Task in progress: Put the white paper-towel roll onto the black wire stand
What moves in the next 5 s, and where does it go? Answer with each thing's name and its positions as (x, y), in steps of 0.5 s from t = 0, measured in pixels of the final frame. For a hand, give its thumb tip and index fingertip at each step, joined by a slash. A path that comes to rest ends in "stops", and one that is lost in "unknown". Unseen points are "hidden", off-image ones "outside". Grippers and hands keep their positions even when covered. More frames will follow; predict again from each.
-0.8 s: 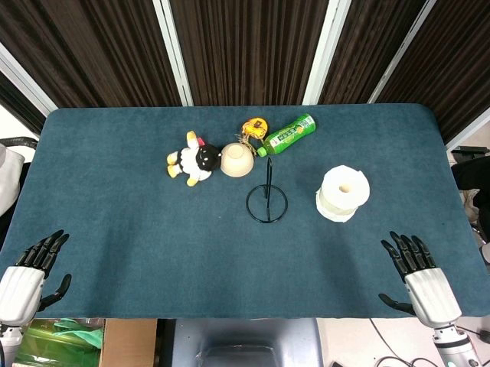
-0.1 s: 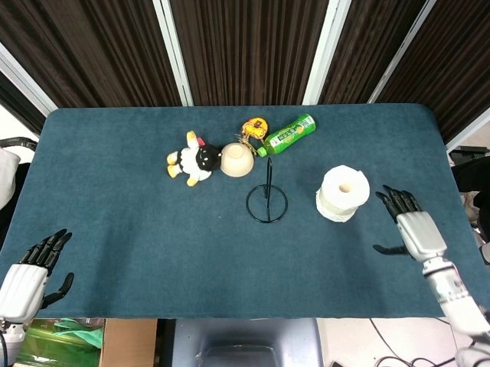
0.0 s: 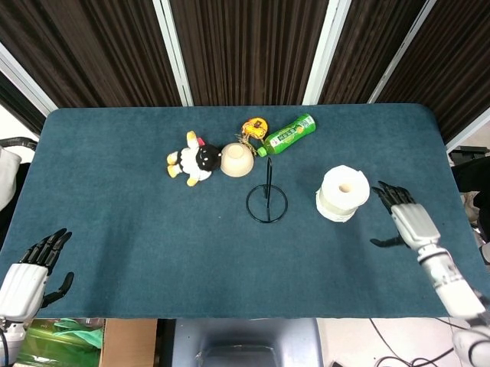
white paper-towel roll: (342, 193) (342, 193) (342, 193) (340, 185) (334, 164) (305, 153) (285, 153) (281, 154) (282, 157) (270, 186) (268, 195)
right robot hand: (371, 240)/(373, 187) (359, 221)/(361, 171) (348, 210)/(348, 163) (341, 202)/(344, 156) (336, 185)/(342, 132) (308, 176)/(313, 120) (289, 176)/(295, 119) (286, 178)/(292, 120) (287, 180)/(291, 124) (301, 182)/(303, 119) (349, 222)/(351, 160)

